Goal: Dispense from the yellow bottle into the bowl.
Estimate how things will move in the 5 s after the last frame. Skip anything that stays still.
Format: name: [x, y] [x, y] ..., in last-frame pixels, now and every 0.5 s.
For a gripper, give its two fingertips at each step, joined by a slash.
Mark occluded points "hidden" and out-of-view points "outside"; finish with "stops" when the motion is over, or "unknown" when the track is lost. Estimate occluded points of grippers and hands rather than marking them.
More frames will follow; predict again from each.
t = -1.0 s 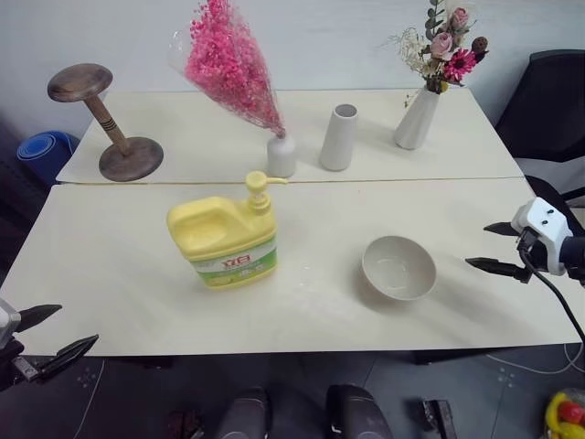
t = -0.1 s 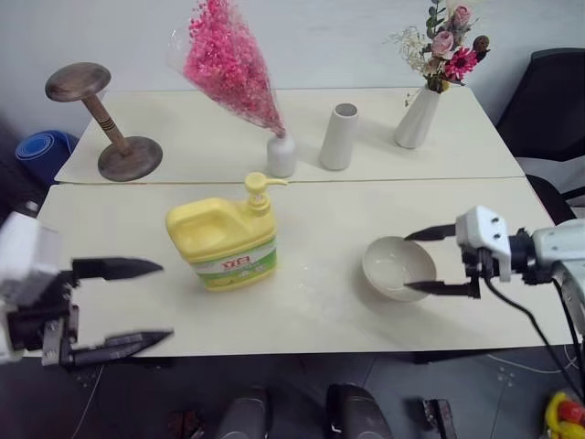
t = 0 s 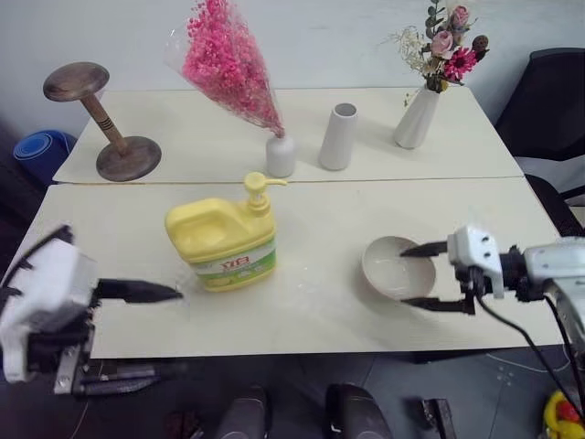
beige bowl: [399, 268] [387, 251] [375, 234] [342, 209] [319, 190] [308, 181] [304, 179] [298, 180] [294, 180] [294, 179] [302, 180]
left gripper: [183, 295]/[185, 370] [189, 247]/[196, 317] [195, 199]/[207, 265] [191, 142]/[208, 193] [226, 158]/[231, 176] [245, 169]/[244, 173] [251, 175]/[250, 179] [251, 186]/[250, 191] [249, 207]/[248, 211] [254, 198]/[253, 203] [242, 166]/[241, 171]
right gripper: [399, 254]/[399, 301] [387, 252]/[384, 285] [375, 249]/[369, 269] [346, 233]/[338, 247] [327, 213]/[321, 229] [318, 203]/[313, 221] [319, 200]/[314, 219] [314, 202]/[309, 222] [311, 204]/[307, 223] [311, 206]/[308, 223] [316, 206]/[314, 223]

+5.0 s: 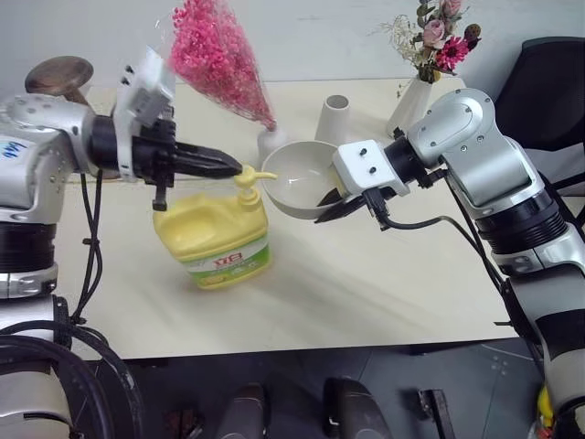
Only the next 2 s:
beige bowl: [302, 180] [298, 181] [295, 182] [299, 187] [346, 215]
left gripper: [242, 166]/[241, 171] [246, 166]/[244, 171] [242, 176]/[240, 180] [229, 164]/[229, 177] [152, 193]/[165, 251]
right gripper: [316, 206]/[314, 223] [313, 208]/[311, 225] [312, 209]/[309, 226] [314, 212]/[310, 230] [346, 236]/[339, 248]

